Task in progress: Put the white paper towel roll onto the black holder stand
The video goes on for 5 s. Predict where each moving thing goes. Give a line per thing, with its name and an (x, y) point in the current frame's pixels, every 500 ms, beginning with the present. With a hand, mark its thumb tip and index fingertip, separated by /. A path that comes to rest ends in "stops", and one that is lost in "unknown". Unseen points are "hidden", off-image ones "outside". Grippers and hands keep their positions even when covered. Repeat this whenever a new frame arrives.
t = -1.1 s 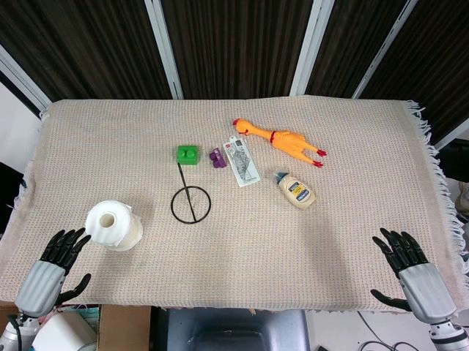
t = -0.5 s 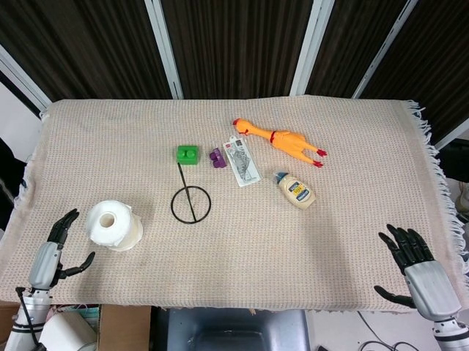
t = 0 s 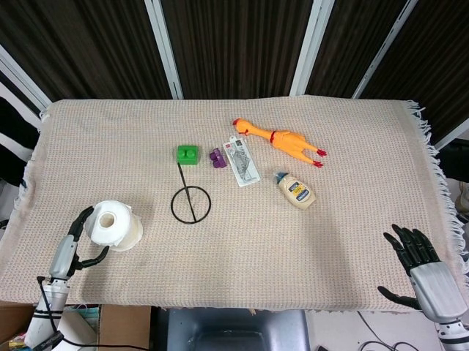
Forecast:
white paper towel roll: (114, 226) (118, 222) (112, 208) (113, 183) (147, 158) (161, 155) (169, 158) (175, 162) (182, 174) (187, 195) (190, 196)
left robot hand: (108, 247)/(93, 209) (117, 237)/(104, 202) (110, 223)/(96, 190) (110, 204)/(90, 167) (145, 185)/(124, 140) (160, 180)/(143, 135) (167, 182)/(153, 138) (174, 185)/(162, 142) (180, 189)/(170, 147) (168, 202)/(154, 158) (119, 247)/(116, 207)
right robot hand: (379, 287)/(384, 233) (379, 287)/(385, 233) (380, 288)/(386, 234) (382, 290)/(388, 234) (385, 290)/(391, 233) (385, 289)/(392, 233) (385, 288)/(393, 233) (386, 288)/(394, 232) (386, 288)/(394, 232) (386, 289)/(393, 233) (383, 291)/(387, 236)

